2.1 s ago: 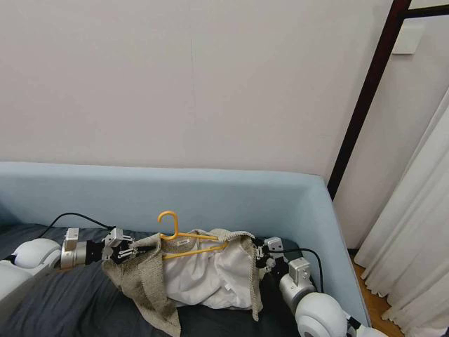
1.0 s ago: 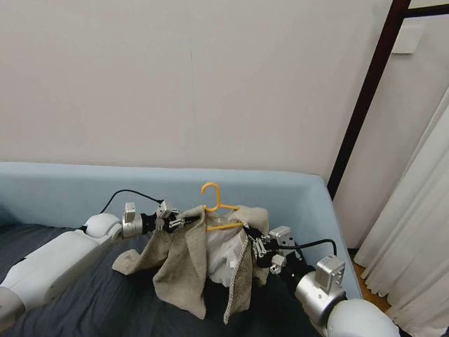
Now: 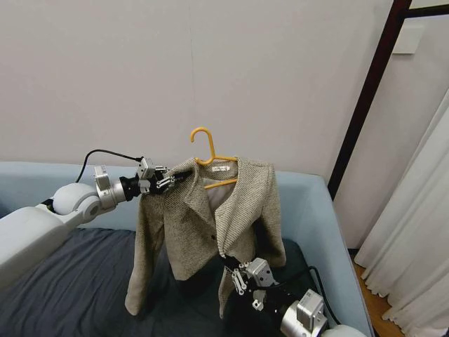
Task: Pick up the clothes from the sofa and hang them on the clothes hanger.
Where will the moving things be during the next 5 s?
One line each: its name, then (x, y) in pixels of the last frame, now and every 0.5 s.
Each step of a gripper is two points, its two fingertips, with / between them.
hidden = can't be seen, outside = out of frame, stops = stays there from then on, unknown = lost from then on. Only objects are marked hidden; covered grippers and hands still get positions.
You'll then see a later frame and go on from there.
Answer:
beige knit jacket: (206, 221) (207, 213) (196, 215) (187, 231) (197, 263) (218, 272) (224, 276) (224, 273) (229, 261) (235, 247) (241, 244)
yellow plastic hanger: (213, 168) (212, 160) (200, 159) (195, 175) (211, 207) (227, 222) (236, 228) (236, 226) (240, 213) (244, 198) (244, 192)
robot's left gripper: (188, 169)/(189, 171) (188, 162)/(190, 164) (173, 162)/(174, 164) (164, 180)/(165, 183) (177, 209)/(177, 212) (199, 217)/(200, 221) (206, 223)/(206, 226) (205, 222)/(205, 226) (191, 201)/(195, 223) (175, 178)/(191, 206) (181, 188)/(202, 208)
robot's right gripper: (223, 257)/(222, 257) (223, 263)/(220, 265) (249, 251)/(232, 264) (287, 207)/(265, 230) (289, 200)/(274, 229) (289, 216)/(278, 246) (280, 231)/(276, 243) (278, 233)/(277, 236) (278, 227)/(276, 231) (278, 216)/(276, 219) (278, 212)/(275, 214)

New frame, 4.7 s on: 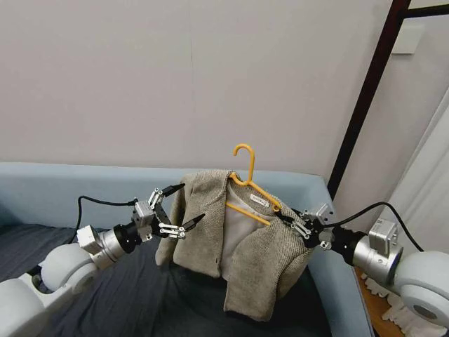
beige knit jacket: (237, 242) (244, 245) (242, 246) (245, 246) (245, 245) (245, 245) (244, 244) (253, 242) (263, 240) (272, 237) (328, 227)
yellow plastic hanger: (246, 192) (243, 191) (239, 192) (239, 192) (239, 191) (240, 189) (240, 188) (251, 183) (263, 177) (274, 172) (330, 148)
robot's left gripper: (184, 187)/(202, 214) (182, 193)/(204, 209) (199, 200)/(218, 213) (209, 201)/(218, 207) (204, 197)/(204, 198) (180, 177)/(181, 177) (200, 201)/(201, 202) (195, 204)/(199, 207) (197, 211)/(201, 214) (154, 231)/(174, 238) (125, 264)/(156, 266)
robot's right gripper: (281, 210)/(279, 213) (277, 211)/(274, 213) (273, 213)/(271, 215) (273, 213)/(270, 215) (274, 213)/(271, 215) (274, 213)/(272, 215) (275, 209)/(272, 211) (280, 208)/(277, 209) (281, 207)/(278, 208) (300, 197)/(297, 198) (355, 167)/(351, 167)

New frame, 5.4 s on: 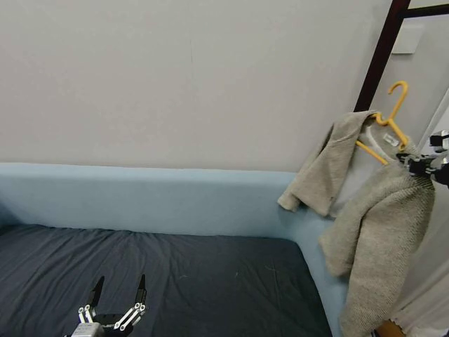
beige knit jacket: (363, 214) (398, 209) (391, 186) (383, 162) (381, 148) (383, 140) (383, 135) (381, 137) (379, 138) (377, 142) (372, 139)
yellow plastic hanger: (384, 133) (436, 126) (427, 107) (417, 87) (414, 69) (416, 52) (417, 43) (418, 44) (419, 45) (419, 46) (415, 49)
robot's left gripper: (103, 279)/(141, 277) (108, 281)/(146, 279) (118, 281)/(155, 280) stops
robot's right gripper: (403, 153)/(399, 153) outside outside (434, 116)/(429, 117) (435, 81)/(430, 82) (434, 62)/(429, 63) (428, 60)/(423, 61) (425, 53)/(420, 54) (422, 64)/(418, 63) (424, 64)/(404, 63) (420, 49)/(381, 49)

